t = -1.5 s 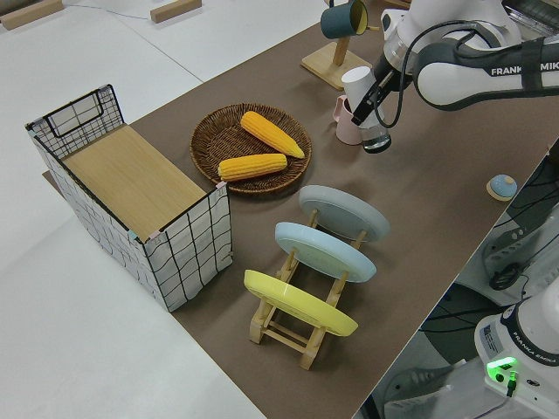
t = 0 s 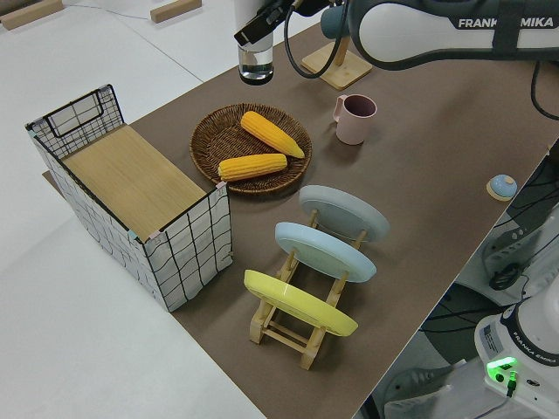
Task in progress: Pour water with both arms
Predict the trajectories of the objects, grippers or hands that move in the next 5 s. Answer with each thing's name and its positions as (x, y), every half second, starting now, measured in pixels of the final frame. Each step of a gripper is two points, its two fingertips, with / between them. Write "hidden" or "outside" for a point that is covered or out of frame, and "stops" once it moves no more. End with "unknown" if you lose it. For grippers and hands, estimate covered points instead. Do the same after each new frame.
white bottle with clear base: (253, 29) (201, 56) (149, 83) (125, 125) (121, 136) (122, 140) stops
robot's left gripper: (268, 25)/(252, 41) (206, 47)/(186, 63) (164, 73)/(137, 92) (134, 125)/(103, 145) (133, 135)/(104, 156) (139, 129)/(97, 159) (152, 138)/(111, 172) (184, 151)/(142, 184) (223, 119)/(183, 154) (272, 69)/(241, 102) (324, 44)/(300, 66)

